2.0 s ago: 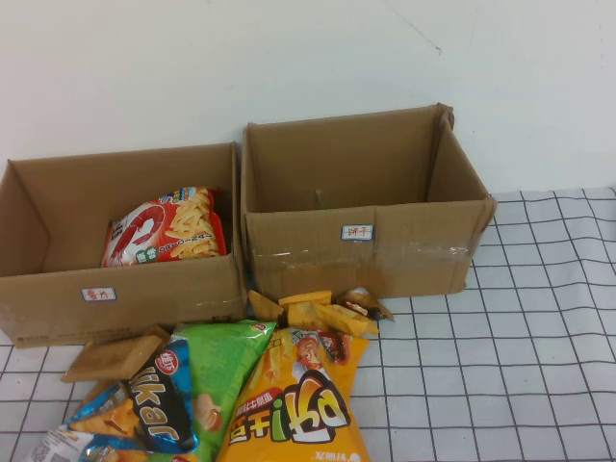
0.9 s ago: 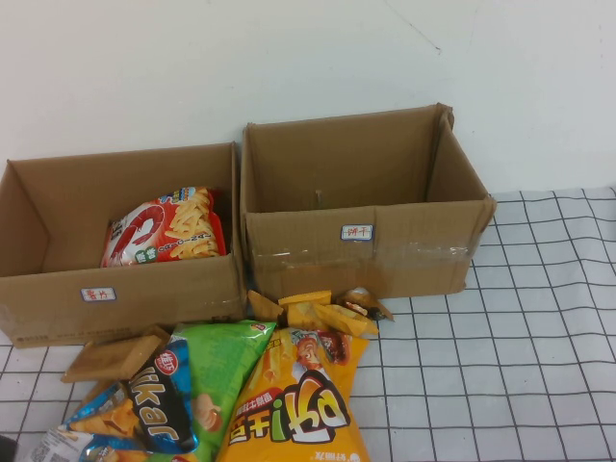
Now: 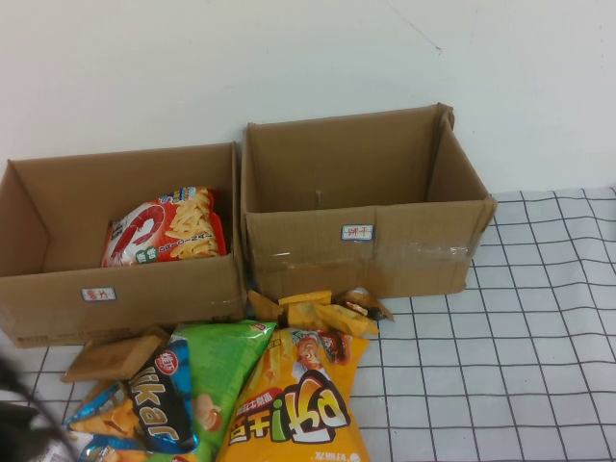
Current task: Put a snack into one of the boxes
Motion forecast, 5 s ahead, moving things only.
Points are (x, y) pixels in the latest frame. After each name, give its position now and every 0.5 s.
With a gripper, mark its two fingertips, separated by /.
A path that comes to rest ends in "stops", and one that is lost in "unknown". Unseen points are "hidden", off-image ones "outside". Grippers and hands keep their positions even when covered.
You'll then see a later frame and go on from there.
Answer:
blue chip bag: (123, 416) (123, 416) (123, 416) (110, 419) (83, 340) (68, 169) (107, 189) (116, 201) stops
brown snack packet: (113, 358) hidden (113, 358) (115, 362) hidden (96, 377) stops
robot's left gripper: (24, 428)/(35, 436) (94, 395)/(140, 456) (117, 410)/outside (133, 430)/(152, 457) (101, 333)/(118, 346) (62, 131)/(87, 140) (61, 144)/(96, 150) (45, 50)/(84, 56) (85, 243)/(92, 244) outside outside

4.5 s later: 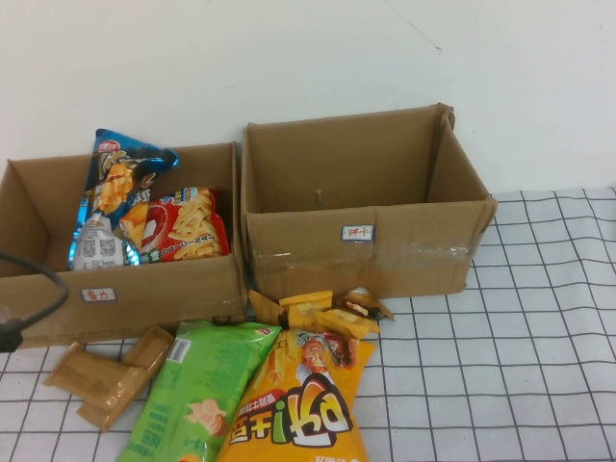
brown snack packet: (96, 377) (96, 377) (96, 377) (96, 377) (96, 377) (101, 380) (104, 386) (119, 366) (153, 264) (220, 141) (276, 153)
robot's left gripper: outside outside (11, 374)/(12, 374) (50, 404)/(93, 363) (56, 384)/(89, 340) (87, 387)/(120, 347) (100, 396)/(131, 365) (114, 378)/(146, 354) (145, 279)/(180, 270) (204, 129)/(242, 136) (270, 114)/(301, 119)

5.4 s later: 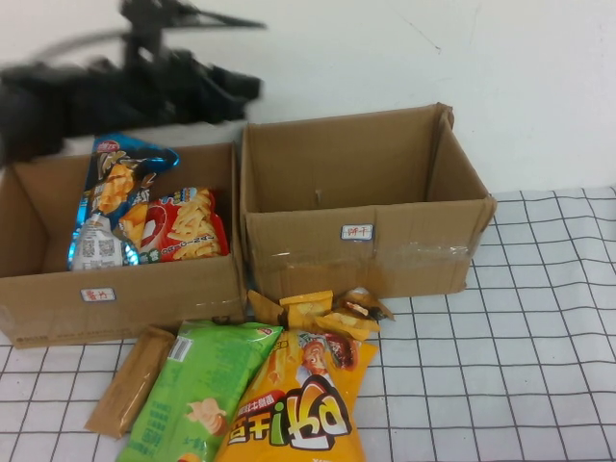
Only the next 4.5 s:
robot's left gripper: (254, 86)/(266, 89) (137, 92)/(138, 92) (2, 198)/(2, 198) outside outside outside stops

